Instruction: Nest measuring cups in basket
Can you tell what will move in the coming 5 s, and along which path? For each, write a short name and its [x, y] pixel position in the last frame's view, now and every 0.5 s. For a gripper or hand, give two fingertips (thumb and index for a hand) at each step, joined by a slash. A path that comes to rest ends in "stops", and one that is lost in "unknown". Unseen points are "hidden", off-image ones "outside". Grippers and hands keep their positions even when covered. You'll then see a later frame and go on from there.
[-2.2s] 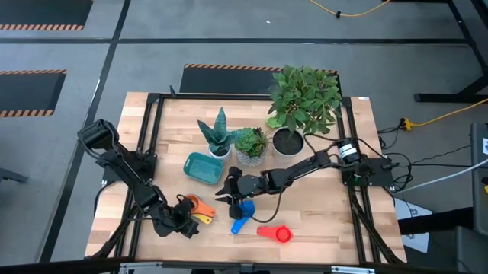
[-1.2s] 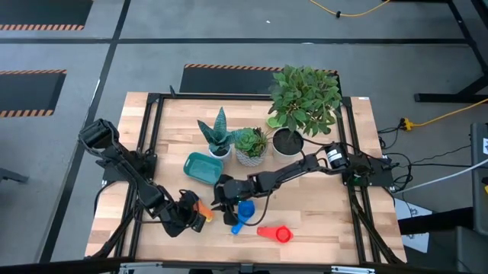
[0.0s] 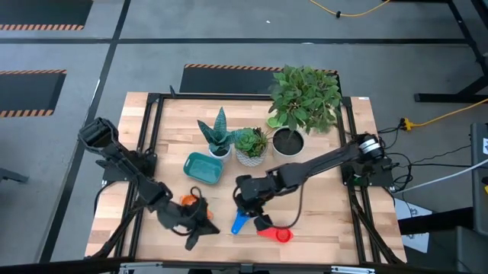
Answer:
blue measuring cup: [243, 215] [243, 215] [243, 215] [243, 215] [243, 215] [242, 215] [238, 216] [232, 218] [220, 217] [208, 216] [202, 213]
robot's left gripper: [220, 232]/[220, 232] [243, 221]/[242, 223] [260, 208]/[258, 216] [254, 196]/[252, 203] [247, 196]/[246, 203] [246, 197]/[246, 202] [242, 199]/[243, 200] [235, 204]/[235, 204] [210, 207]/[210, 207] [195, 206]/[195, 206] [189, 202]/[189, 202]
robot's right gripper: [241, 216]/[239, 211] [269, 206]/[267, 202] [285, 198]/[284, 194] [283, 199]/[282, 195] [283, 199]/[282, 195] [283, 199]/[282, 195] [282, 199]/[282, 194] [276, 194]/[275, 189] [272, 195]/[271, 190] [261, 200]/[259, 195] [253, 201]/[251, 196]

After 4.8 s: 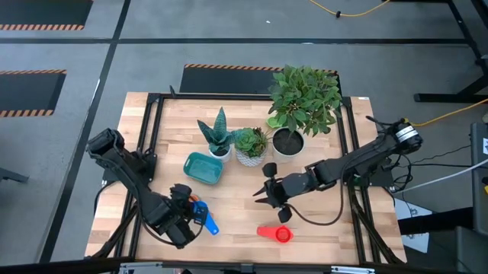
blue measuring cup: [204, 215] [199, 210] [196, 207] [194, 207] [192, 209] stops
robot's left gripper: [192, 206]/[192, 206] [182, 199]/[182, 199] [182, 197]/[182, 197] [181, 197]/[183, 197] [180, 209]/[184, 210] [184, 235]/[187, 237] [187, 233]/[190, 235] [191, 233]/[195, 235] [195, 231]/[199, 233] stops
robot's right gripper: [255, 201]/[254, 196] [252, 201]/[251, 196] [252, 201]/[250, 196] [252, 201]/[250, 196] [252, 201]/[250, 196] [245, 199]/[243, 195] [230, 198]/[229, 194] [220, 197]/[219, 193] [214, 199]/[214, 195] [215, 194]/[215, 190] [216, 191]/[215, 187]

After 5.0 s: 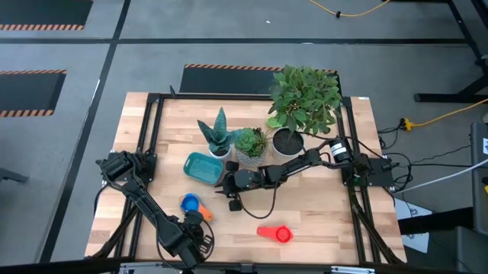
robot's left gripper: [196, 231]/[199, 233] [195, 232]/[199, 233] [184, 229]/[187, 231] [190, 224]/[191, 225] [198, 221]/[198, 221] [198, 224]/[198, 225] [200, 234]/[200, 234] [219, 199]/[219, 199] [209, 176]/[209, 176] [209, 179]/[209, 179] [211, 180]/[211, 180]
robot's right gripper: [216, 191]/[215, 187] [216, 192]/[216, 188] [216, 197]/[215, 193] [213, 204]/[212, 200] [214, 213]/[212, 209] [214, 213]/[212, 209] [219, 211]/[218, 207] [253, 208]/[252, 204] [280, 231]/[279, 227] [292, 229]/[294, 226] [288, 225]/[291, 221]

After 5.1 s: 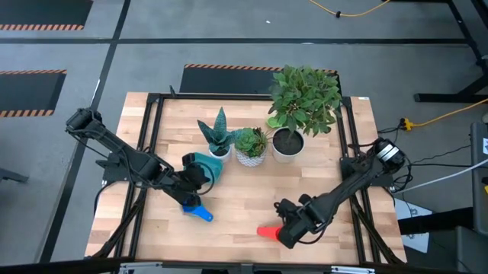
red measuring cup: [276, 234] [276, 234] [278, 234] [272, 230] [262, 222] [250, 211] [252, 210] [251, 210] [243, 214] [237, 222] [237, 222]
robot's left gripper: [211, 180]/[211, 180] [211, 181]/[211, 181] [211, 181]/[212, 181] [212, 181]/[212, 181] [211, 181]/[212, 181] [211, 181]/[212, 181] [212, 180]/[212, 181] [212, 180]/[212, 181] [212, 180]/[212, 181] [213, 180]/[213, 181] [227, 189]/[228, 195]
robot's right gripper: [288, 225]/[290, 222] [287, 230]/[289, 226] [289, 230]/[291, 227] [284, 225]/[284, 224] [260, 204]/[260, 204] [241, 200]/[241, 200] [244, 202]/[243, 201] [245, 202]/[244, 202] [245, 203]/[241, 201] [243, 204]/[239, 203] [251, 195]/[247, 192]

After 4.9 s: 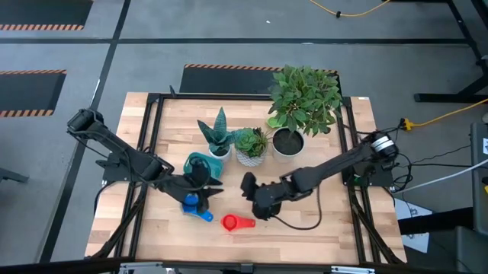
red measuring cup: [237, 222] [237, 222] [237, 222] [239, 224] [247, 231] [255, 238] [262, 244] stops
robot's left gripper: [223, 184]/[224, 190] [242, 210]/[243, 217] [236, 210]/[238, 216] [226, 206]/[229, 211] [227, 213]/[230, 218] [226, 217]/[229, 222] stops
robot's right gripper: [247, 197]/[243, 194] [274, 191]/[272, 186] [293, 193]/[293, 187] [294, 191]/[294, 186] [292, 192]/[292, 186] [290, 193]/[291, 187] [286, 211]/[286, 205] [277, 236]/[276, 230] [272, 236]/[271, 231] [280, 252]/[277, 247] [281, 259]/[279, 255]

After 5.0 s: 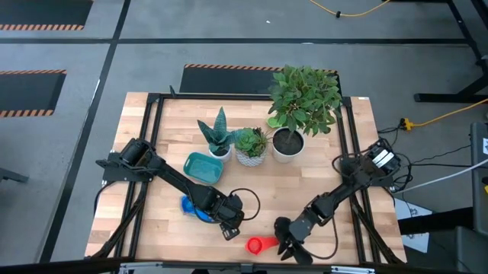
red measuring cup: [262, 244] [258, 242] [254, 240] [253, 239] [252, 240] [239, 232] [231, 227] stops
human hand: outside outside outside outside outside outside outside outside [13, 172]/[17, 180] [54, 67]/[58, 74] outside
robot's left gripper: [229, 219]/[232, 224] [230, 217]/[232, 222] [233, 212]/[235, 217] [232, 212]/[234, 217] [232, 213]/[234, 218] [232, 212]/[234, 218] [221, 202]/[224, 208] [223, 215]/[224, 221] [232, 218]/[232, 225] [231, 220]/[230, 226] [234, 221]/[234, 222]
robot's right gripper: [281, 259]/[279, 255] [271, 252]/[269, 248] [258, 240]/[256, 235] [273, 258]/[270, 254] [268, 255]/[265, 251] [253, 255]/[250, 250] [241, 239]/[238, 235] [251, 249]/[248, 244] [262, 248]/[259, 242] stops

